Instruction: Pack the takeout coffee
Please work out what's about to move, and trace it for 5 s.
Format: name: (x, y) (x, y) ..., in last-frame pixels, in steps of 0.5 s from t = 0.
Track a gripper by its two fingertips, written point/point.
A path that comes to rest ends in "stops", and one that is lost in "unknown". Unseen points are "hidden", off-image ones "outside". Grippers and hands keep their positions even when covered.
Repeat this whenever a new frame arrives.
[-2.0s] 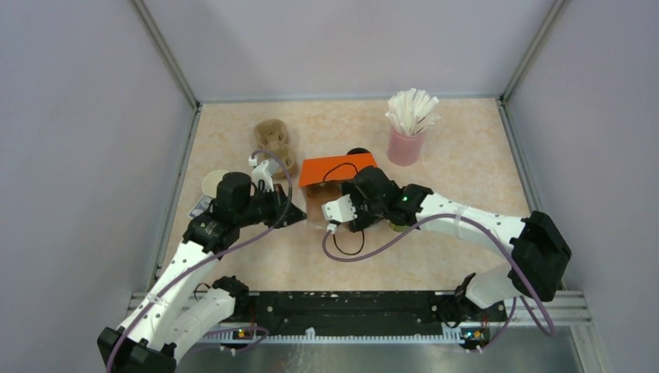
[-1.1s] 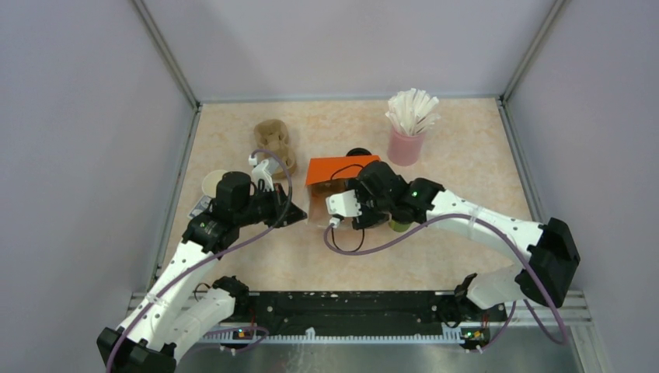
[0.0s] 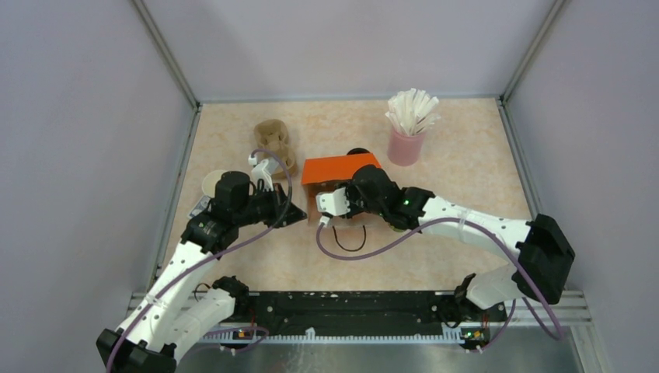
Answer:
orange paper bag: (342, 190) (339, 188) (335, 185) (330, 185) (325, 184) (323, 184) (323, 182) (325, 180) (328, 181) (330, 184) (333, 185)
brown cardboard tray insert: (337, 189) hidden hidden hidden hidden hidden hidden (321, 181) (322, 182) (325, 187) (327, 190)
robot's right gripper: (352, 192)/(351, 181) (354, 185)/(353, 175) (350, 179)/(351, 169) (350, 175)/(351, 165) (345, 169)/(346, 159) (339, 170)/(341, 160) (339, 170)/(341, 159) (352, 173)/(356, 161) (349, 168)/(358, 153) (345, 173)/(351, 155) (364, 153)/(389, 133)

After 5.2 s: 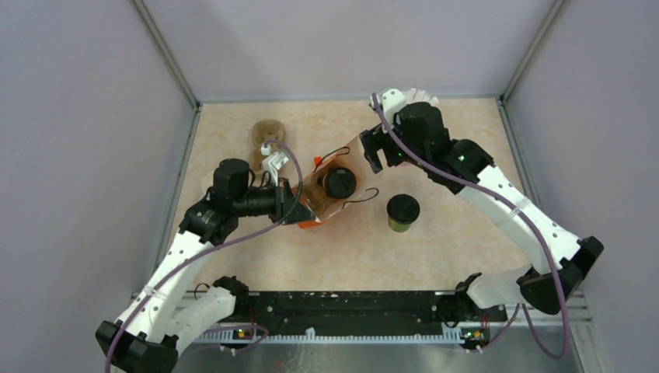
orange paper bag: (334, 184) (334, 184) (335, 180) (340, 181) (341, 190) (343, 191) (343, 191) (347, 189) (348, 194) stops
brown cup with black lid: (339, 182) (338, 182) (341, 178) (347, 184) (347, 192) (351, 193) (351, 194) (359, 195) (360, 200) stops
brown cardboard tray insert: (327, 190) (327, 190) (331, 185) (336, 189) (336, 196) hidden hidden (347, 196) stops
robot's left gripper: (315, 215)/(315, 215) (316, 213)/(316, 213) (316, 204)/(317, 204) (307, 189)/(315, 189) (297, 199)/(312, 196) (290, 182)/(311, 178) (295, 189)/(303, 187) (309, 186)/(309, 186) (308, 182)/(308, 182) (307, 186)/(307, 186) (306, 187)/(306, 187)
robot's right gripper: (366, 154)/(391, 138) (362, 162)/(377, 152) (369, 158)/(369, 158) (377, 161)/(377, 161) (377, 171)/(377, 171) (379, 174)/(379, 174) (380, 174)/(380, 174) (382, 148)/(394, 143) (347, 172)/(347, 172) (335, 187)/(335, 187) (335, 185)/(339, 171)

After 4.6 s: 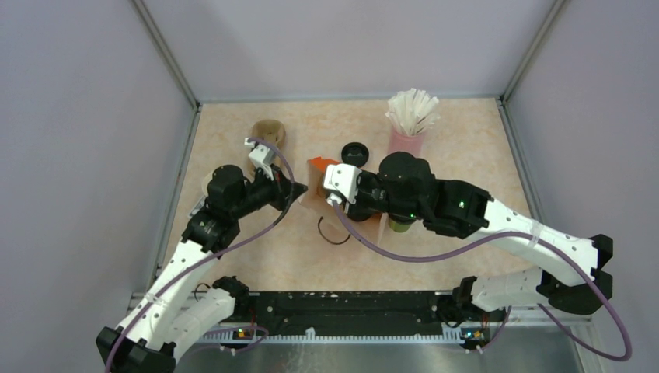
orange paper bag: (347, 199) (346, 196) (342, 196) (342, 200) (342, 203) (342, 202) (341, 201) (339, 198) (335, 193) (327, 190) (321, 188)
robot's left gripper: (307, 186)/(307, 186) (305, 187)/(305, 187) (302, 189)/(302, 189) (299, 203)/(299, 203) (298, 207)/(298, 207) (297, 208)/(297, 208) (297, 208)/(297, 208) (297, 209)/(297, 209) (296, 212)/(296, 212) stops
robot's right gripper: (336, 187)/(336, 187) (335, 183)/(339, 172) (321, 201)/(321, 196) (334, 209)/(334, 208) (339, 210)/(339, 210) (358, 211)/(358, 211) (357, 204)/(357, 204) (345, 195)/(345, 195) (356, 190)/(356, 190) (352, 182)/(352, 182) (341, 179)/(341, 179)

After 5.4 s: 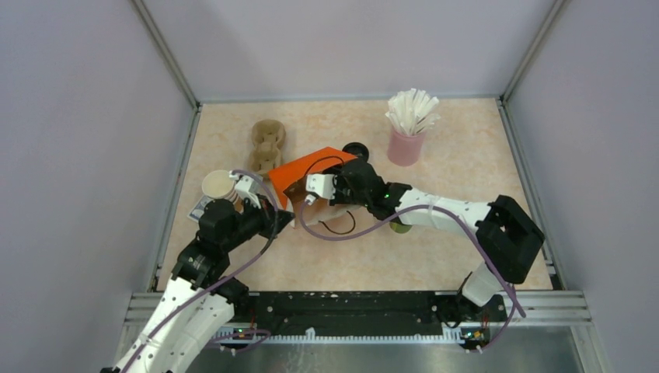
orange paper bag: (317, 188) (317, 186) (313, 186) (314, 183) (320, 181) (332, 181) (333, 179) (329, 180) (328, 184) (330, 188) (337, 191)
brown cup with black lid: hidden hidden hidden hidden (335, 174) (348, 180) (347, 176) (343, 173) (342, 172) (345, 171) (349, 177)
brown cardboard tray insert: (313, 184) (313, 184) (312, 183) (312, 182) (320, 183) (332, 186) (333, 183) hidden hidden (331, 179) (338, 185)
robot's left gripper: (294, 213)/(294, 213) (295, 214)/(295, 214) (295, 214)/(295, 214) (297, 214)/(297, 214) (300, 205)/(300, 205) (306, 193)/(306, 193) (306, 182)/(306, 182) (300, 188)/(304, 188) (281, 165)/(307, 163) (347, 155)/(377, 166) (392, 184)/(420, 201)
robot's right gripper: (335, 183)/(335, 183) (334, 176)/(334, 176) (329, 177)/(329, 177) (333, 173)/(333, 173) (351, 181)/(351, 180) (361, 155)/(375, 142) (392, 162)/(416, 160) (396, 175)/(419, 174) (398, 185)/(424, 186) (424, 198)/(452, 199) (472, 195)/(497, 201)

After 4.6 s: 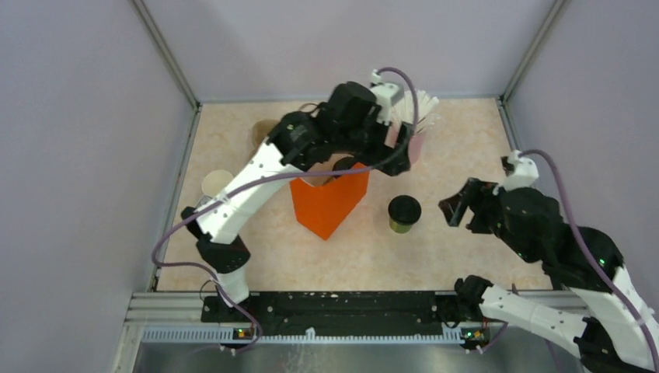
orange paper bag: (331, 189) (339, 192) (347, 195) stops
brown cup with black lid: (346, 171) (350, 179) (353, 187) (355, 189) (355, 189) hidden hidden hidden hidden hidden hidden
brown cardboard tray insert: (331, 179) (340, 187) (350, 194) stops
robot's left gripper: (377, 152)/(408, 166) (394, 180)/(423, 196) (372, 164)/(406, 177) (386, 137)/(418, 150) (412, 176)/(438, 196) (391, 197)/(416, 216) (394, 200)/(418, 218) (397, 199)/(420, 216) (394, 201)/(416, 218) stops
robot's right gripper: (441, 200)/(468, 203) (471, 195)/(497, 201) (456, 193)/(483, 196) (448, 193)/(475, 194) (489, 188)/(512, 195) (506, 185)/(530, 193) stops

